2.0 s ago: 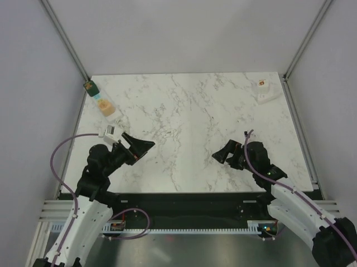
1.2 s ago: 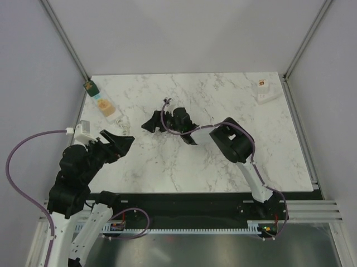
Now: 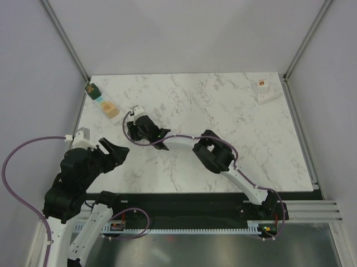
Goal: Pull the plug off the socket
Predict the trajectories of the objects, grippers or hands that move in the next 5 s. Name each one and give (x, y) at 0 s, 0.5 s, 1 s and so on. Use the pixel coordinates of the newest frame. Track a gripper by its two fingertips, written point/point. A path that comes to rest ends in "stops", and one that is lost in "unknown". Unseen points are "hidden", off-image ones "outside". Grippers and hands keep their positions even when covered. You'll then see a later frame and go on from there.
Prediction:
long white power strip: (107, 105) (127, 122) (131, 133) (129, 136) (129, 136) (129, 136) (130, 136) (131, 138) (128, 143) (126, 146) (124, 145)
orange cube plug: (110, 109) (131, 128) (132, 143) (134, 145) (134, 146) (134, 146) (134, 146) (135, 150) (133, 153) (131, 154) (133, 149)
dark green cube plug: (93, 91) (113, 108) (122, 117) (120, 117) (120, 118) (120, 118) (121, 118) (124, 120) (122, 121) (121, 123) hidden
robot's left gripper: (115, 154)/(128, 148) (118, 152)/(133, 143) (121, 155)/(137, 146) (123, 156)/(140, 148) (125, 152)/(141, 144) (125, 151)/(141, 143) (128, 150)/(140, 145) (131, 153)/(142, 148) (128, 156)/(140, 150) (125, 158)/(137, 153) (126, 155)/(138, 150)
robot's right gripper: (129, 133)/(135, 130) (154, 153)/(159, 149) (150, 176)/(155, 170) (148, 171)/(158, 159) (150, 164)/(161, 154) (147, 161)/(160, 152) (145, 159)/(157, 150) (145, 156)/(153, 151) (144, 156)/(147, 155) (140, 160)/(143, 159) (138, 159)/(142, 158)

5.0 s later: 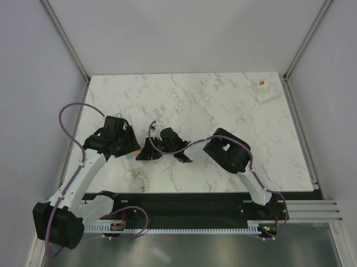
orange cube plug: (133, 149) (136, 146) (152, 150) (178, 152) (187, 147) (187, 150) (185, 150) (175, 152) stops
robot's left gripper: (127, 152)/(139, 147) (130, 151)/(141, 147) (147, 157)/(156, 153) (175, 157)/(184, 153) (183, 152)/(191, 148) (181, 154)/(191, 150) (176, 151)/(188, 148) (147, 148)/(163, 144) (111, 134)/(129, 124) (107, 133)/(123, 123) (107, 131)/(119, 122)
robot's right gripper: (137, 160)/(142, 159) (137, 159)/(142, 157) (163, 124)/(176, 122) (185, 125)/(199, 124) (191, 121)/(204, 121) (190, 120)/(203, 121) (189, 121)/(202, 121) (181, 124)/(193, 123) (154, 138)/(167, 132) (147, 142)/(160, 134) (143, 145)/(156, 137)

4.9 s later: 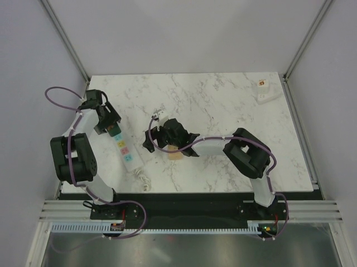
long white power strip: (124, 145) (125, 147) (124, 146) (127, 145) (129, 142) (130, 138) stops
dark green cube plug: (113, 128) (114, 129) (115, 125) (120, 123) (123, 122) (122, 118) stops
robot's left gripper: (106, 131)/(119, 122) (110, 131)/(120, 124) (110, 127)/(121, 122) (114, 124)/(125, 120) (117, 123)/(128, 120) (116, 119)/(127, 116) stops
robot's right gripper: (143, 145)/(156, 136) (141, 149)/(153, 140) (133, 150)/(143, 141) (125, 146)/(132, 138) (125, 141)/(131, 137) (126, 134)/(129, 134) stops

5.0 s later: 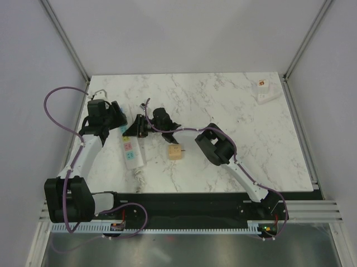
long white power strip: (129, 139) (132, 137) (136, 132) (137, 131) (138, 132) stops
dark green cube plug: (119, 119) (123, 120) (128, 120) (132, 123) (140, 130) (149, 140) (174, 150) (188, 148) (196, 145) (195, 148) (196, 162)
robot's left gripper: (114, 121)/(125, 117) (113, 121)/(124, 117) (123, 119)/(135, 117) (125, 122)/(137, 120) (134, 133)/(144, 130) (142, 141)/(151, 138) (170, 150)/(180, 149) (188, 147)/(198, 146) (191, 144)/(201, 144) (187, 145)/(203, 144) (182, 141)/(197, 141)
robot's right gripper: (125, 135)/(128, 136) (125, 135)/(128, 135) (136, 128)/(139, 130) (134, 127)/(138, 129) (135, 128)/(146, 126) (153, 125)/(166, 124) (182, 115)/(195, 116) (195, 111)/(208, 115) stops

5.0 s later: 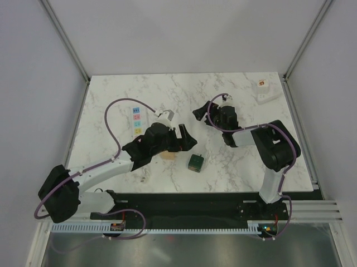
white triangular socket: (266, 93) (266, 93) (266, 93) (266, 93) (266, 93) (263, 95) (246, 106) (233, 111) (226, 111) (223, 110) (223, 110)
white cube plug: (263, 86) (263, 86) (263, 86) (263, 86) (263, 85) (260, 86) (243, 98) (229, 103) (222, 102) (218, 102) hidden
robot's left gripper: (181, 142)/(196, 141) (166, 149)/(181, 151) (169, 147)/(185, 152) (176, 147)/(190, 153) (178, 147)/(192, 153) (180, 149)/(194, 155) (184, 149)/(198, 153) (196, 129)/(212, 131) (212, 102)/(229, 104) (208, 107)/(225, 106) (209, 107)/(224, 104)
robot's right gripper: (194, 111)/(206, 115) (197, 113)/(211, 118) (251, 94)/(265, 104) (268, 97)/(276, 110) (272, 90)/(275, 100) (272, 90)/(273, 96) (259, 102)/(259, 107) (237, 109)/(238, 113) (229, 108)/(231, 112) stops

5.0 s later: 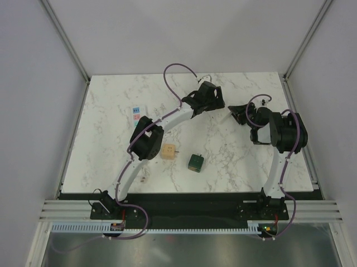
white triangular socket: (223, 110) (222, 110) (220, 110) (219, 111) (217, 110) (215, 111) (215, 111) (214, 111) (213, 111) (211, 111) (209, 109)
robot's left gripper: (210, 107)/(224, 104) (212, 107)/(223, 105) (211, 108)/(221, 105) (210, 110)/(220, 106) (207, 110)/(217, 106) (205, 113)/(216, 108) (205, 112)/(215, 107) (203, 112)/(214, 107) (203, 112)/(214, 107) (202, 112)/(212, 106) (200, 111)/(210, 104)
robot's right gripper: (229, 108)/(230, 111) (229, 107)/(231, 110) (228, 105)/(230, 108) (227, 106)/(230, 108) (224, 105)/(227, 108) (223, 106)/(226, 109) (222, 105)/(225, 108) (221, 105)/(224, 108) (221, 105)/(223, 108) (219, 104)/(222, 106) (217, 100)/(220, 102)

